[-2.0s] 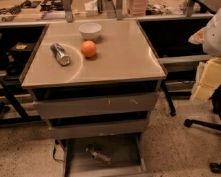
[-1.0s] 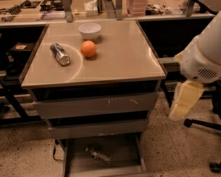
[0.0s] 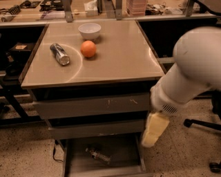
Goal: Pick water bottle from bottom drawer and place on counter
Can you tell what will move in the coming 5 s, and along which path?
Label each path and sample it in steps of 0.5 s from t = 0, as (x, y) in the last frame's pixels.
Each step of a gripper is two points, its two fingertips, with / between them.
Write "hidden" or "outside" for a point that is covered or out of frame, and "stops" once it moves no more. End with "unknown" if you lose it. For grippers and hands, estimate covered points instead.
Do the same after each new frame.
robot gripper: (146, 145)/(151, 90) (120, 164)/(130, 119) (111, 170)/(121, 128) (105, 173)/(116, 133) (95, 176)/(107, 142) (97, 176)/(108, 144) (98, 176)/(110, 146) (107, 174)/(117, 146) (108, 173)/(117, 146) (105, 172)/(114, 147) (104, 171)/(113, 147)

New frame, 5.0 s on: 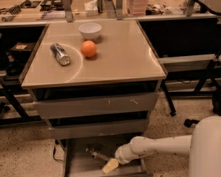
robot gripper: (104, 171)/(113, 147) (102, 172)/(111, 148) (98, 169)/(107, 147) (98, 169)/(106, 147) (98, 168)/(106, 147) (97, 167)/(105, 148) (94, 168)/(102, 149) (95, 167)/(101, 150) (96, 164)/(101, 153) (97, 161)/(101, 155) (97, 161)/(100, 155)

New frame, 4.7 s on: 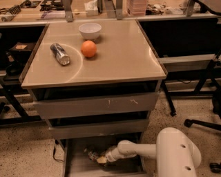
clear plastic water bottle: (96, 158) (96, 158) (97, 159) (99, 159) (101, 160) (104, 160) (106, 161) (108, 161) (112, 159) (117, 157) (121, 155)
robot gripper: (97, 161)/(100, 155) (97, 161)/(100, 155) (98, 161)/(102, 155) (100, 161)/(104, 155) (102, 161)/(105, 155) (103, 160)/(108, 155) (105, 161)/(110, 155) (107, 161)/(112, 155) (111, 159)/(116, 153) (115, 158)/(121, 152) (119, 156)/(126, 150)

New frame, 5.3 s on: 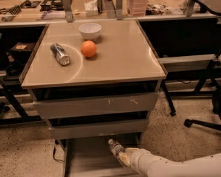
clear plastic water bottle: (121, 155) (124, 150) (126, 144) (128, 141) (131, 134) (133, 125) (132, 114) (131, 112) (134, 104) (137, 95) (139, 87)
robot gripper: (119, 156)/(126, 150) (121, 150)/(128, 144) (124, 143)/(132, 138) (126, 139)/(134, 135) (128, 132)/(136, 127) (130, 123)/(138, 118) (128, 112)/(137, 107) (128, 109)/(137, 104) (131, 100)/(140, 96) (136, 89)/(144, 86) (138, 79)/(146, 76)

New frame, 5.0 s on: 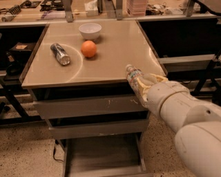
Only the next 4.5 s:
clear plastic water bottle: (139, 87) (134, 111) hidden hidden (38, 176) hidden hidden hidden hidden hidden
robot gripper: (138, 79)/(146, 76) (143, 61)/(147, 59) (143, 49)/(147, 47) (143, 49)/(147, 47) (143, 49)/(147, 47) (129, 57)/(163, 44) (120, 63)/(180, 41) (173, 69)/(214, 46) outside outside

